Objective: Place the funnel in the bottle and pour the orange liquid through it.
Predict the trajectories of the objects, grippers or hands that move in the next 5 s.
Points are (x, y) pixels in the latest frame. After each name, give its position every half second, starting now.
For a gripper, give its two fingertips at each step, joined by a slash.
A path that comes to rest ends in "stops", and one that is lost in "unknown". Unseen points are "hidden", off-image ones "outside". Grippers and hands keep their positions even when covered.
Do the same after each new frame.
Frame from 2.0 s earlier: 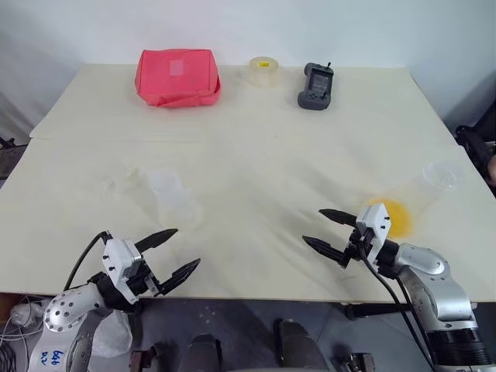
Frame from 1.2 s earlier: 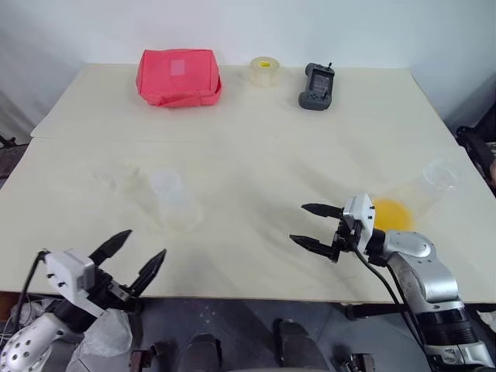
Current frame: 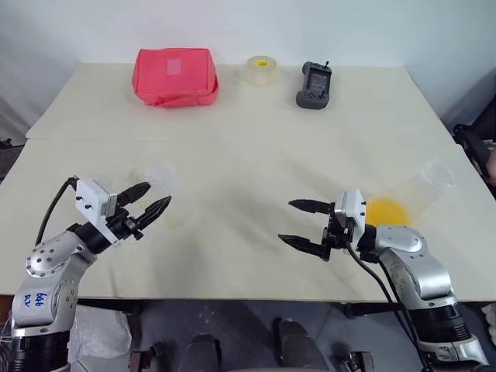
translucent conical flask: (174, 202) (180, 195) (173, 200) (173, 200) (173, 200) (171, 196) (229, 177) (263, 190) stops
left gripper: (150, 184)/(171, 196) (164, 183)/(166, 186) (122, 202)/(139, 212) (139, 181)/(164, 199) (155, 163)/(182, 184) (166, 167)/(181, 181) (234, 150)/(243, 169) (269, 164)/(276, 191) (254, 167)/(266, 201) (174, 160)/(195, 187) (81, 219)/(121, 229)
right gripper: (288, 203)/(278, 235) (289, 202)/(279, 234) (295, 205)/(284, 237) (295, 204)/(283, 236) (296, 204)/(283, 236) (298, 204)/(284, 236) (311, 195)/(295, 226) (319, 199)/(301, 228) (317, 195)/(299, 224) (307, 191)/(295, 226) (284, 206)/(281, 246)

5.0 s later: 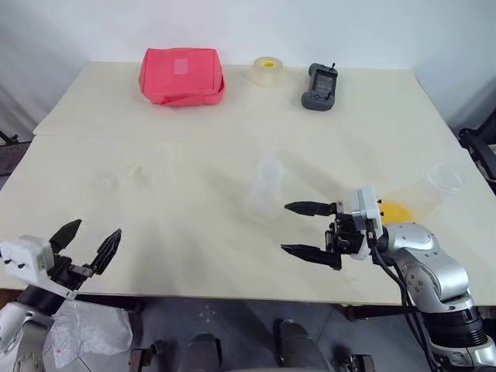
clear plastic funnel: (115, 181) (115, 181) (115, 181) (115, 181) (118, 179) (132, 162) (182, 129) (240, 139) (260, 145) (267, 154) (267, 160)
left gripper: (81, 219)/(121, 229) (63, 197)/(105, 200) (96, 177)/(131, 182) (109, 179)/(138, 181) (114, 179)/(122, 180) (127, 167)/(130, 169) (182, 140)/(184, 144) (227, 142)/(228, 146) (244, 146)/(245, 150) (247, 138)/(248, 152) (240, 104)/(241, 142)
right gripper: (284, 206)/(281, 246) (272, 203)/(270, 244) (254, 189)/(250, 233) (252, 186)/(246, 228) (252, 180)/(245, 224) (265, 174)/(254, 214) (309, 171)/(291, 202) (319, 179)/(297, 207) (320, 178)/(295, 205) (328, 178)/(301, 203) (348, 180)/(316, 202)

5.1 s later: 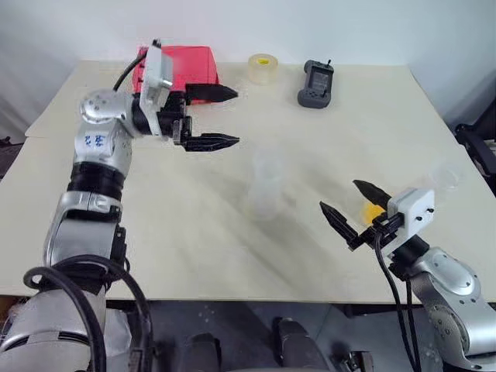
tall clear plastic bottle: (410, 201) (410, 201) (410, 201) (410, 201) (411, 200) (393, 180) (348, 151) (306, 126) (321, 111) (334, 97) (328, 101)
left gripper: (238, 95)/(239, 139) (218, 137)/(223, 171) (214, 169)/(217, 199) (212, 174)/(215, 205) (211, 173)/(215, 204) (205, 168)/(210, 200) (202, 165)/(207, 200) (205, 166)/(208, 203) (207, 163)/(211, 199) (210, 161)/(214, 195) (211, 162)/(215, 196)
right gripper: (353, 181)/(320, 202) (414, 205)/(370, 216) (447, 212)/(399, 216) (452, 192)/(403, 192) (455, 181)/(405, 178) (430, 154)/(388, 152) (364, 123)/(333, 134) (288, 99)/(270, 134) (293, 97)/(278, 130) (297, 96)/(285, 127) (284, 110)/(280, 136)

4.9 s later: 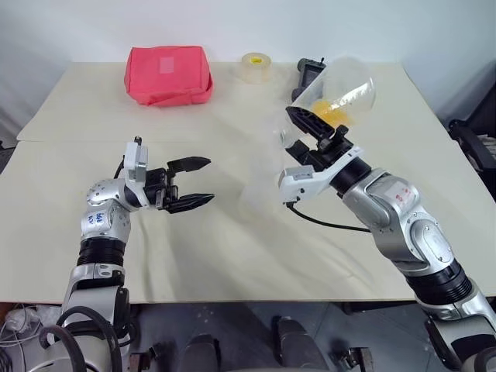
tall clear plastic bottle: (330, 101) (324, 102) (322, 98) (322, 97) (319, 92) (318, 90) (313, 86) (312, 87) (308, 89) (311, 121) (316, 151)
left gripper: (212, 161)/(215, 195) (211, 164)/(215, 198) (212, 164)/(215, 198) (212, 164)/(215, 198) (211, 165)/(214, 199) (210, 166)/(214, 200) (210, 166)/(214, 200) (210, 166)/(214, 200) (210, 166)/(213, 200) (206, 167)/(211, 199) (201, 167)/(208, 198)
right gripper: (285, 108)/(280, 135) (282, 115)/(279, 140) (277, 114)/(277, 140) (279, 118)/(281, 141) (276, 114)/(278, 138) (274, 113)/(277, 137) (270, 113)/(274, 136) (268, 116)/(272, 138) (265, 118)/(269, 139) (307, 117)/(293, 130) (343, 123)/(314, 129)

